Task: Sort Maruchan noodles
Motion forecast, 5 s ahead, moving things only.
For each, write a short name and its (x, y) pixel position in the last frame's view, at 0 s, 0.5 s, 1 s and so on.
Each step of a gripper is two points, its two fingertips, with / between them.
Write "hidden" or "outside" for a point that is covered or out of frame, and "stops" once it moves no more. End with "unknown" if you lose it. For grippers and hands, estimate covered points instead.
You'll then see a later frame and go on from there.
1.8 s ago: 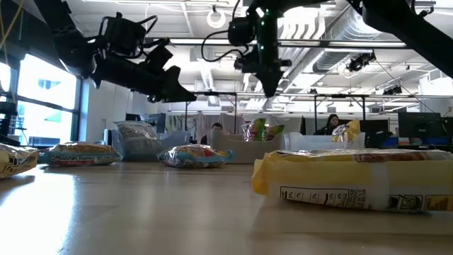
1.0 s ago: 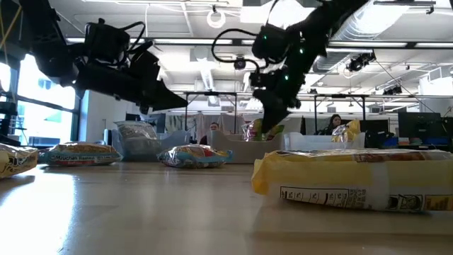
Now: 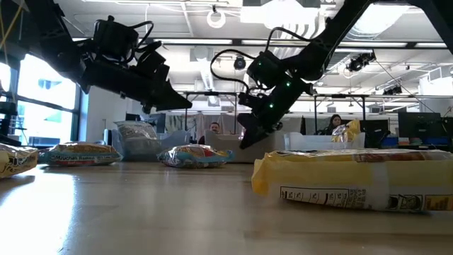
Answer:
blue ramen packet: (195, 157) (195, 157) (195, 157) (195, 157) (195, 157) (198, 157) (204, 158) (202, 158) (200, 157) (195, 155) (196, 145)
robot's left gripper: (192, 106)/(192, 106) (192, 107)/(192, 107) (196, 104)/(196, 104) (190, 119)/(190, 119) (196, 121)/(197, 120) (192, 148)/(192, 148) (195, 137)/(195, 137) (212, 110)/(211, 109) (219, 144)/(219, 153) (217, 165)/(217, 167) (218, 128)/(218, 128)
robot's right gripper: (242, 147)/(242, 147) (240, 128)/(240, 128) (242, 113)/(242, 113) (245, 101)/(245, 101) (237, 113)/(237, 113) (238, 118)/(238, 118) (239, 122)/(240, 124) (242, 128)/(245, 131) (243, 131)/(247, 133) (244, 132)/(247, 134) (244, 123)/(248, 138)

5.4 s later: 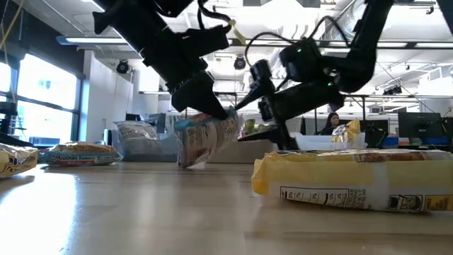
blue ramen packet: (206, 137) (202, 127) (190, 104) (185, 110) (179, 95) (176, 85) (173, 76) (167, 76) (163, 70) (167, 82) (189, 65)
robot's left gripper: (225, 116)/(225, 116) (224, 111)/(224, 111) (208, 86)/(208, 87) (174, 61)/(175, 61) (175, 70)/(179, 79) (173, 69)/(178, 85) (178, 72)/(178, 72) (170, 68)/(170, 68) (164, 57)/(164, 57) (163, 58)/(163, 58) (172, 59)/(172, 59)
robot's right gripper: (228, 114)/(238, 139) (198, 111)/(204, 135) (188, 99)/(188, 104) (185, 104)/(186, 108) (184, 91)/(184, 95) (175, 75)/(175, 79) (173, 71)/(175, 81) (179, 67)/(180, 84) (188, 59)/(187, 75) (206, 42)/(202, 56) (242, 68)/(237, 80)

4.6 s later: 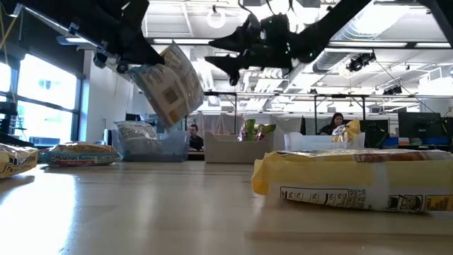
blue ramen packet: (168, 85) (194, 60) (207, 35) (212, 11) (212, 8) (212, 10) (212, 13) (209, 9) (207, 5) (209, 4) (212, 3)
robot's left gripper: (164, 62)/(164, 62) (179, 50)/(179, 50) outside outside outside outside outside outside outside outside outside
robot's right gripper: (209, 43)/(205, 57) (245, 67)/(239, 80) (249, 35)/(241, 50) outside/(236, 10) (246, 7)/(237, 24) (249, 6)/(235, 30) (245, 3)/(234, 25) (234, 2)/(226, 22) (236, 4)/(228, 22) outside/(228, 8) outside/(213, 4)

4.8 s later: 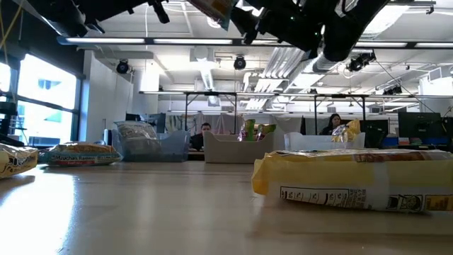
blue ramen packet: (211, 3) (213, 3) (215, 3) (209, 26) (201, 46) (197, 50) (197, 51) (196, 49) (188, 56) (159, 86) (157, 117)
robot's left gripper: outside outside outside (181, 11)/(180, 1) (180, 24)/(180, 10) (195, 42)/(197, 26) (196, 44)/(198, 31) (197, 53)/(197, 40) (193, 48)/(194, 47) (158, 84)/(158, 84) (155, 114)/(155, 114)
robot's right gripper: outside/(222, 5) outside/(212, 4) outside (230, 16)/(225, 25) (216, 51)/(213, 57) (214, 50)/(211, 56) (214, 50)/(211, 56) (211, 44)/(208, 49) (209, 51)/(207, 57) (224, 49)/(224, 55) (225, 58)/(226, 63)

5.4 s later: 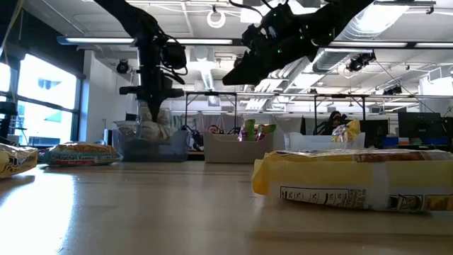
blue ramen packet: (154, 125) (145, 132) (144, 132) (141, 135) stops
translucent blue bin: (151, 145) (141, 145) stops
robot's left gripper: (152, 121)/(152, 121) (144, 131)/(144, 131) (141, 129)/(143, 130) (135, 126)/(141, 129) (128, 120)/(134, 124) (153, 104)/(158, 104) (185, 79)/(186, 77) (193, 90)/(193, 90) (195, 98)/(195, 98) stops
robot's right gripper: (223, 80)/(223, 83) (223, 81)/(223, 82) (225, 84)/(225, 84) (226, 86)/(226, 87) (226, 87)/(226, 87) (237, 85)/(237, 85) (273, 99)/(273, 99) (336, 107)/(339, 109) (392, 133)/(398, 132) (401, 156)/(401, 156) (352, 152)/(352, 152)

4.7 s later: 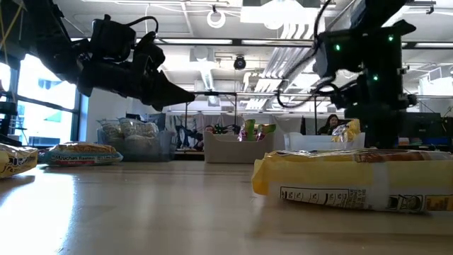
yellow ramen packet: hidden hidden hidden (303, 161) (303, 161) (303, 161) (301, 161) (281, 161) (273, 161) stops
robot's left gripper: (195, 98)/(195, 98) (195, 99)/(195, 99) (195, 100)/(195, 100) (195, 101)/(195, 101) (200, 91)/(200, 91) (224, 89)/(223, 86) (254, 114)/(254, 108) (253, 124)/(254, 118) (235, 149)/(236, 146) stops
robot's right gripper: (386, 155)/(386, 155) (339, 148)/(339, 148) (366, 126)/(367, 126) (342, 156)/(342, 156) (326, 147)/(326, 147) (305, 150)/(305, 150) (322, 144)/(322, 144) (305, 158)/(305, 158) (295, 141)/(295, 141) (295, 141)/(295, 141) (291, 135)/(291, 135)

